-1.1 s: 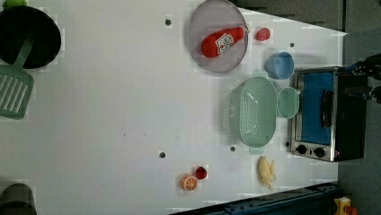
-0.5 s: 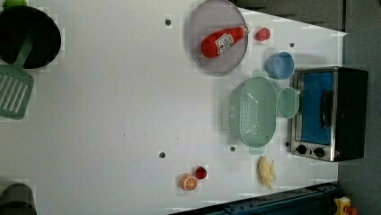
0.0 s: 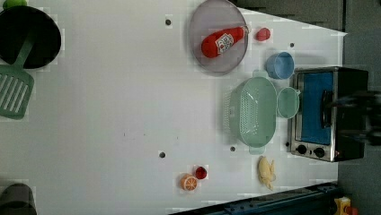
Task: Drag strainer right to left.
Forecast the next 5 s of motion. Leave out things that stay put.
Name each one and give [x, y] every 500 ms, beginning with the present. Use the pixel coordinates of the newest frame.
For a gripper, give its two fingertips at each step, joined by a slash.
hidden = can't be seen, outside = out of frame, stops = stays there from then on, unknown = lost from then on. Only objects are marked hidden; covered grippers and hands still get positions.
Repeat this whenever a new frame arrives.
green oval strainer: [254, 112] [254, 112] [254, 112] [251, 112] [246, 111] [236, 112] [219, 115] [199, 117] [181, 112] [164, 109] [152, 113]
black robot gripper: [326, 106]/[337, 133] [267, 110]/[277, 136] [250, 102]/[254, 127] [239, 104]/[238, 129] [233, 106]/[232, 131] [221, 108]/[220, 134] [201, 111]/[200, 139] [182, 108]/[178, 137] [161, 103]/[158, 132] [138, 102]/[139, 132] [126, 108]/[127, 138]

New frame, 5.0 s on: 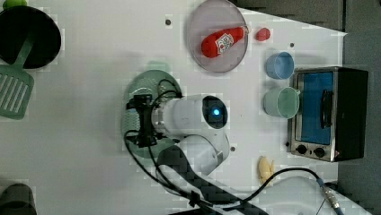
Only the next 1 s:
black robot gripper: [126, 107]/[127, 138] [125, 109]/[130, 139] [222, 75]/[231, 105]

